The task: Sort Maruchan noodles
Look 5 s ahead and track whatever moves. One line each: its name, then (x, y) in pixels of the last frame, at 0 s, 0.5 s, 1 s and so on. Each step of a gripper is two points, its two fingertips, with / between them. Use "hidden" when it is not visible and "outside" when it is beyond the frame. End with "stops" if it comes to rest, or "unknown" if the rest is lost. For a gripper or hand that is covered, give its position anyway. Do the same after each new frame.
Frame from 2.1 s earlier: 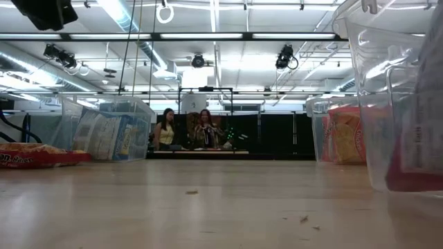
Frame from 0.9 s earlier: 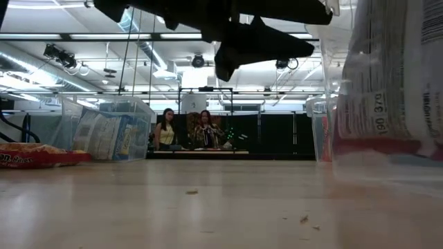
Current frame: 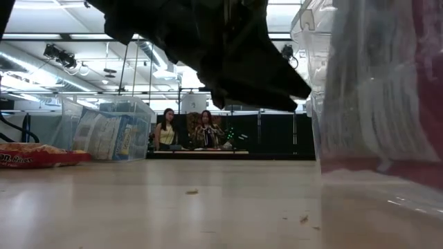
maroon roast beef ramen packet: (389, 90) (405, 154) (413, 158) (413, 158) (412, 159) (411, 159) (408, 160) (412, 159) (410, 160) (406, 158) (403, 123)
robot's left gripper: (298, 106)/(311, 91) (296, 112)/(307, 95) (296, 111)/(308, 93) (297, 110)/(309, 90) (301, 105)/(314, 84) stops

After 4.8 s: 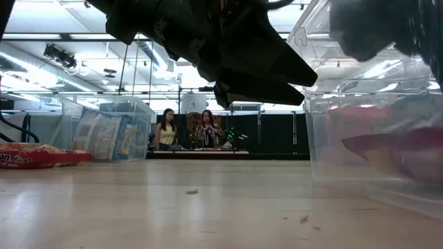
maroon roast beef ramen packet: (403, 154) (404, 76) (397, 65) (388, 68) (377, 90) (372, 101) (378, 95) (380, 92) (380, 95) (380, 99) (380, 101)
robot's left gripper: (304, 100)/(316, 80) (301, 105)/(312, 87) (302, 104)/(313, 85) (305, 99)/(318, 77) (308, 95)/(322, 70) (307, 97)/(321, 72) (307, 97)/(321, 73) stops
robot's right gripper: outside outside (428, 30)/(428, 30) (373, 16)/(373, 16) (348, 57)/(348, 57) (350, 75)/(355, 85) (366, 68)/(373, 95) (373, 54)/(368, 88) (393, 49)/(375, 88) (368, 25)/(356, 67) (419, 57)/(391, 91)

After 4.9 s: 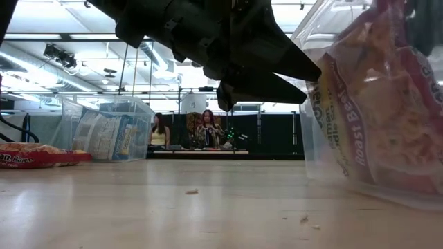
maroon roast beef ramen packet: (381, 101) (378, 102) (376, 100) (376, 98) (377, 101) (371, 109) (367, 112) stops
robot's left gripper: (307, 98)/(320, 75) (307, 97)/(321, 74) (308, 97)/(321, 74) (309, 95)/(322, 71) (312, 90)/(325, 65) (312, 90)/(325, 67) (306, 100)/(319, 78) (292, 98)/(300, 76) (109, 75)/(80, 38) outside outside
robot's right gripper: (413, 45)/(388, 82) (394, 39)/(392, 68) (400, 88)/(410, 93) (381, 119)/(382, 119) (410, 127)/(411, 127) (370, 120)/(371, 121) (378, 108)/(378, 108) (399, 45)/(400, 45) outside outside outside

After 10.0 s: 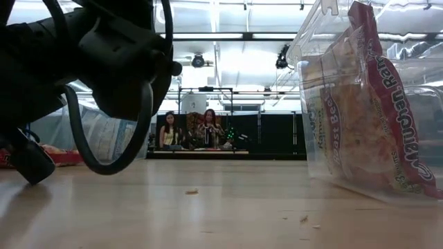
maroon roast beef ramen packet: hidden hidden hidden hidden hidden (206, 26) (216, 30) (219, 33) (218, 31) (220, 28) (261, 15)
robot's left gripper: outside outside outside outside outside outside outside (203, 8)/(202, 8) (203, 8)/(203, 7) outside outside
robot's right gripper: outside outside outside outside outside outside outside outside/(214, 6) outside/(210, 8) (211, 7)/(214, 12) (216, 0)/(217, 3)

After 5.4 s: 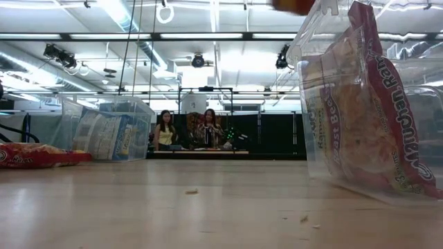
maroon roast beef ramen packet: (365, 112) (365, 112) (365, 112) (365, 112) (363, 114) (358, 117) stops
maroon roast beef ramen packet: (293, 4) (407, 15) (405, 41) (402, 67) (399, 89) (396, 107) (396, 120) (397, 125) stops
robot's right gripper: outside outside (383, 9)/(388, 12) (357, 42)/(362, 43) (355, 61)/(360, 62) (355, 82)/(361, 83) (348, 89)/(363, 90) (350, 76)/(368, 79) (343, 5)/(354, 13) outside outside

